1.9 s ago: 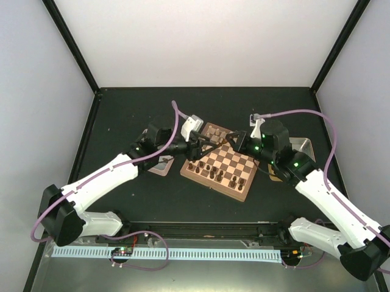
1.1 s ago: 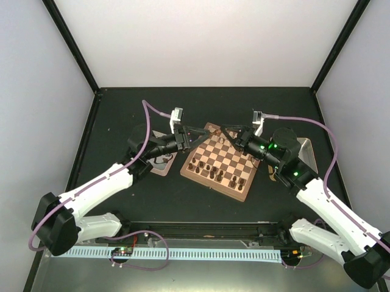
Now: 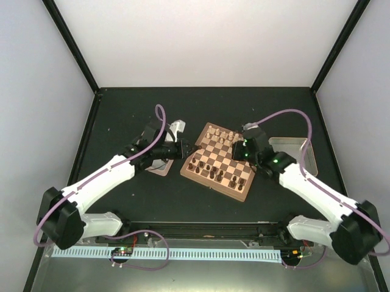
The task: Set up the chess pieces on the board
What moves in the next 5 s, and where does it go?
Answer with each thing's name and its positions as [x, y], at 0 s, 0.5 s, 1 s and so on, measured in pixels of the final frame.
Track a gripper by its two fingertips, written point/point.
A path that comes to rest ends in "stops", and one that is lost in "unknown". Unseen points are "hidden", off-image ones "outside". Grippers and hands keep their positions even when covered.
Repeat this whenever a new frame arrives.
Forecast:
dark chess pawn: [199, 148] [195, 153] [193, 152] [193, 151] [192, 151] [192, 153] [192, 153] [195, 157] [202, 158] stops
left gripper: [198, 147]/[197, 149] [195, 151]/[194, 154] [193, 151]/[192, 153] [192, 150]/[191, 153] [191, 150]/[191, 152] [191, 152]/[191, 154] [191, 152]/[191, 155] [194, 155]/[194, 158] [200, 157]/[200, 159] [204, 155]/[203, 158] [204, 157]/[204, 159]
right gripper: [234, 150]/[234, 158] [227, 160]/[227, 167] [224, 158]/[224, 164] [222, 157]/[222, 164] [222, 159]/[223, 165] [221, 167]/[222, 173] [221, 168]/[222, 175] [217, 159]/[217, 164] [208, 155]/[208, 158] [203, 158]/[203, 161] [204, 158]/[204, 161]

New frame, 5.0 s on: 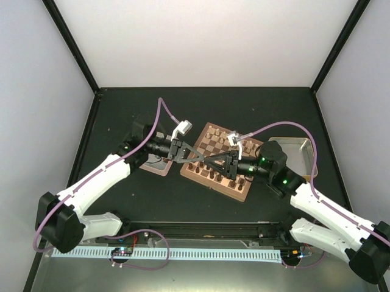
dark chess pawn: [204, 159] [204, 159] [204, 157] [205, 157] hidden hidden hidden hidden hidden [227, 175] [227, 175]
left gripper: [204, 157]/[204, 159] [203, 158]/[202, 161] [204, 155]/[203, 158] [206, 156]/[205, 158] [212, 164]/[213, 165] [219, 172]/[221, 171] [223, 178]/[226, 175] [217, 176]/[221, 175] [211, 174]/[216, 174] [206, 171]/[212, 173] [200, 164]/[206, 166]
right gripper: [204, 158]/[204, 161] [205, 156]/[205, 159] [205, 156]/[205, 159] [207, 157]/[207, 160] [229, 158]/[230, 163] [252, 160]/[253, 166] [268, 161]/[269, 169] stops

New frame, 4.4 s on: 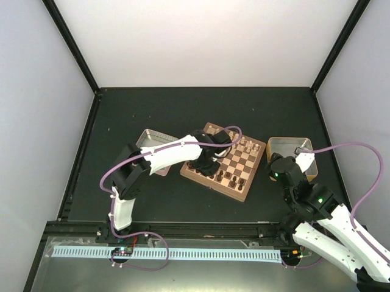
left gripper: [207, 172]/[213, 174] [201, 165]/[207, 167] [195, 158]/[202, 160] [186, 154]/[193, 156] [169, 158]/[176, 158] [159, 158]/[166, 157] [157, 155]/[164, 153] [152, 153]/[161, 151] [147, 154]/[156, 151] [146, 160]/[156, 159] [148, 161]/[158, 160]
right gripper: [269, 162]/[269, 169] [269, 162]/[269, 169] [269, 162]/[269, 170] [268, 162]/[269, 170] [266, 162]/[266, 169] [264, 161]/[265, 169] [264, 161]/[265, 169] [256, 159]/[256, 167] [239, 155]/[239, 164] [230, 150]/[230, 159] [231, 145]/[232, 153]

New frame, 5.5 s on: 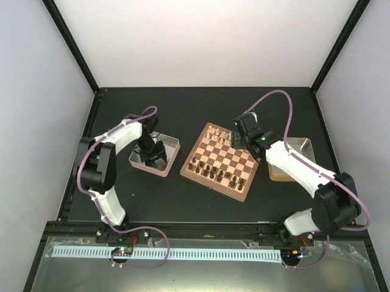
dark chess piece: [163, 165] [163, 166] [163, 166] [162, 153] [181, 152] [189, 154] [191, 157] [193, 163] [195, 166] [195, 167] hidden
left gripper: [156, 167]/[166, 162] [158, 168]/[167, 162] [161, 168]/[165, 165] [160, 151]/[160, 153] [180, 149]/[179, 152] [188, 151]/[187, 154] [190, 155]/[190, 158] [193, 163]/[193, 166] [194, 164]/[193, 167] [195, 165]/[195, 168] [207, 172]/[208, 173]
right gripper: [233, 139]/[233, 147] [234, 138]/[234, 146] [235, 137]/[235, 145] [216, 139]/[216, 143] [191, 159]/[192, 162] [188, 159]/[189, 162] [189, 159]/[190, 162] [193, 162]/[194, 166] [194, 166]/[196, 169] [197, 169]/[198, 173] [227, 160]/[225, 169]

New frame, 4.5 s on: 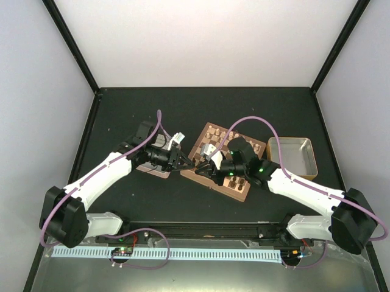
dark chess piece: [195, 167] hidden hidden hidden hidden hidden hidden hidden hidden [225, 180] [225, 180]
left gripper: [194, 165]/[194, 168] [206, 172]/[207, 172] [219, 178]/[221, 177] [226, 184]/[229, 181] [225, 183]/[229, 180] [224, 182]/[229, 179] [224, 181]/[229, 177] [209, 168]/[210, 172] [189, 152]/[185, 165] [163, 142]/[157, 161] [126, 147]/[124, 165]
right gripper: [195, 169]/[196, 173] [225, 161]/[223, 169] [255, 152]/[250, 165] [275, 147]/[267, 164] [276, 148]/[267, 165] [276, 149]/[268, 165] [276, 149]/[268, 165] [278, 147]/[272, 166] [281, 145]/[276, 168] [286, 147]/[282, 172] [292, 158]/[291, 181]

